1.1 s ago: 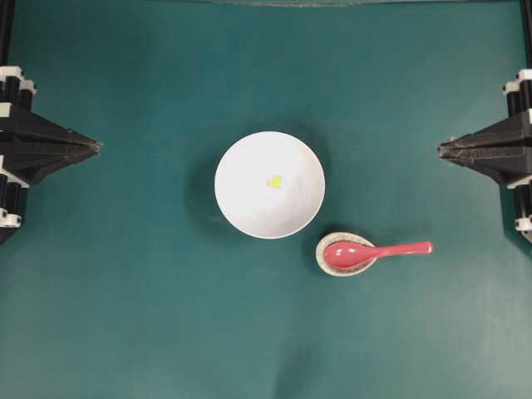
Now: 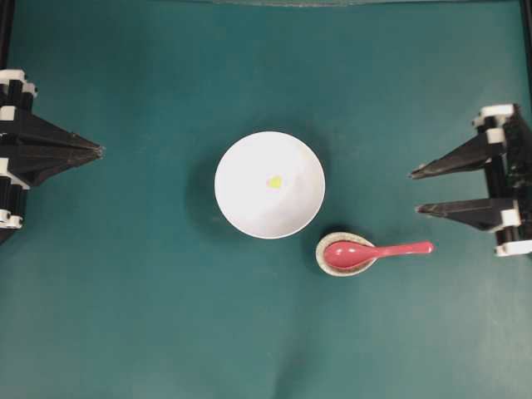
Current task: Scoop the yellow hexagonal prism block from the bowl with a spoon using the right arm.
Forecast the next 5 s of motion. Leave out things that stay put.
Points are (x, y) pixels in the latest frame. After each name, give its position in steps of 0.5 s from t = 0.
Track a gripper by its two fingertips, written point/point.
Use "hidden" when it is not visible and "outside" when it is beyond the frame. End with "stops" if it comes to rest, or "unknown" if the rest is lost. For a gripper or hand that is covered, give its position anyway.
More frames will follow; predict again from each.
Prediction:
red spoon: (372, 253) (372, 253) (372, 253) (372, 253) (372, 253) (372, 253) (372, 253) (371, 249) (364, 228) (340, 192) (325, 177)
robot's right gripper: (429, 223)/(419, 163) (409, 245)/(400, 193) (397, 267)/(391, 219) (397, 270)/(392, 224) (393, 273)/(388, 228) (392, 274)/(387, 229) (390, 267)/(386, 236) (392, 269)/(388, 239) (384, 245)/(381, 214) (360, 202)/(360, 172) (334, 184)/(335, 155)

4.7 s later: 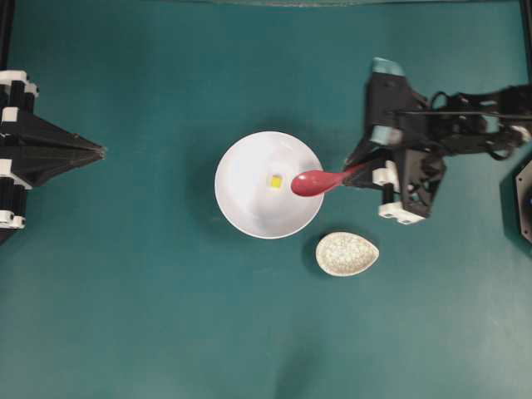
red spoon: (329, 179) (322, 176) (313, 174) (300, 180) (286, 186) (289, 179) (302, 178) (301, 180) (291, 180) (285, 175) (280, 167)
yellow hexagonal block: (275, 181) (275, 181) (271, 182) (259, 183) (250, 184) hidden (261, 184) (256, 182) (246, 179) (243, 174) (241, 166)
robot's right gripper: (349, 190)/(350, 161) (327, 180)/(327, 152) (324, 183)/(324, 156) (305, 189)/(305, 161) (286, 195)/(286, 166) (285, 188)/(286, 159) (307, 189)/(311, 161) (304, 191)/(308, 164) (295, 190)/(299, 163) (277, 183)/(282, 156) (281, 176)/(286, 149)

